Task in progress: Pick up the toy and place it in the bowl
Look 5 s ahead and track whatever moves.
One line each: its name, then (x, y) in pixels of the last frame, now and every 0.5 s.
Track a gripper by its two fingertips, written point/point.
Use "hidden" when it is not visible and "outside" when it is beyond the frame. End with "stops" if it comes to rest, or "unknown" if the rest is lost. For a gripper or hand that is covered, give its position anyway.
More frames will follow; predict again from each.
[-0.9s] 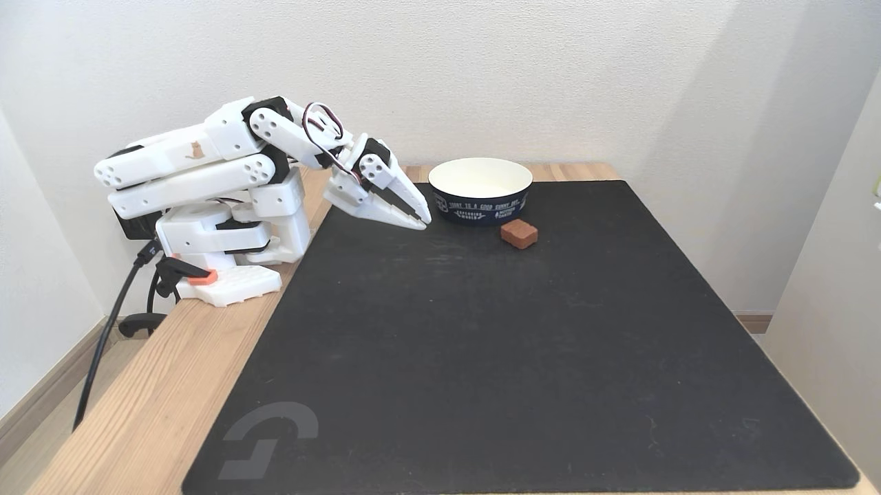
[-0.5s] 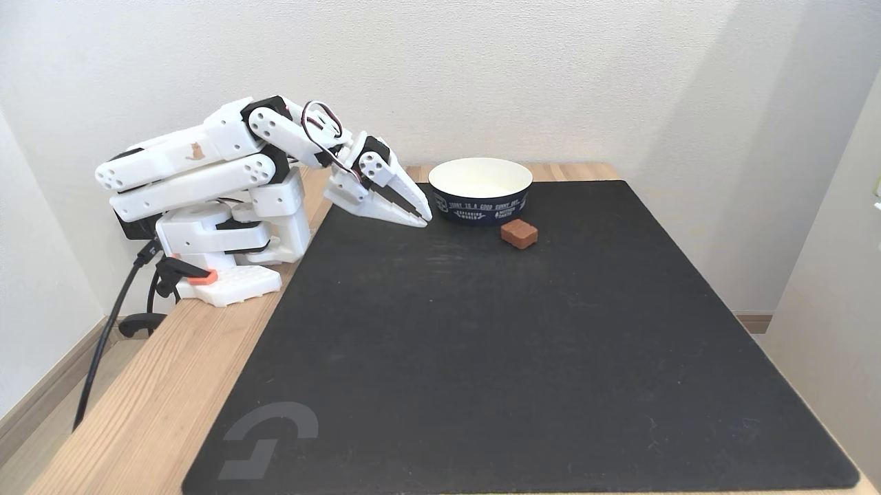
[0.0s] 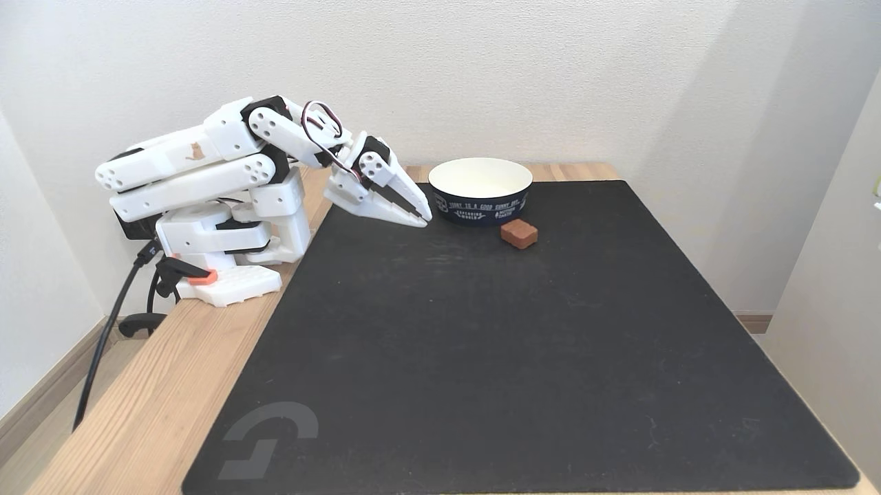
brown toy block: (519, 234) (519, 234) (519, 234) (519, 234) (519, 234) (521, 234) (522, 233) (538, 203) (480, 159) (497, 193) (497, 193)
white robot gripper: (425, 226)/(431, 219) (425, 226)/(458, 180) (444, 213)/(491, 171) (472, 217)/(526, 193) (499, 247)/(549, 229) (507, 247)/(552, 226) (508, 243)/(540, 227) (524, 216)/(553, 199) (469, 170)/(497, 154) (491, 170)/(511, 155) (465, 192)/(479, 180)

